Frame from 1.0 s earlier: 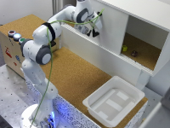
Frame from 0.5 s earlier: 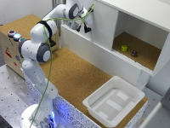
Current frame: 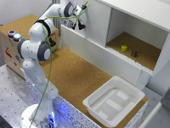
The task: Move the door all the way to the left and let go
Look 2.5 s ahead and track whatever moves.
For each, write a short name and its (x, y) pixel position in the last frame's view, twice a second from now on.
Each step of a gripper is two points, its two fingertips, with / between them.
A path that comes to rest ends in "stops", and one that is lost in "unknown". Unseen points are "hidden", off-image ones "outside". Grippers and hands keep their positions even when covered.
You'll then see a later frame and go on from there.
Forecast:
gripper: (81, 21)/(79, 20) (79, 20)/(77, 19) (75, 24)/(70, 20) (75, 30)/(71, 26) (83, 39)/(79, 35) (97, 48)/(91, 44)

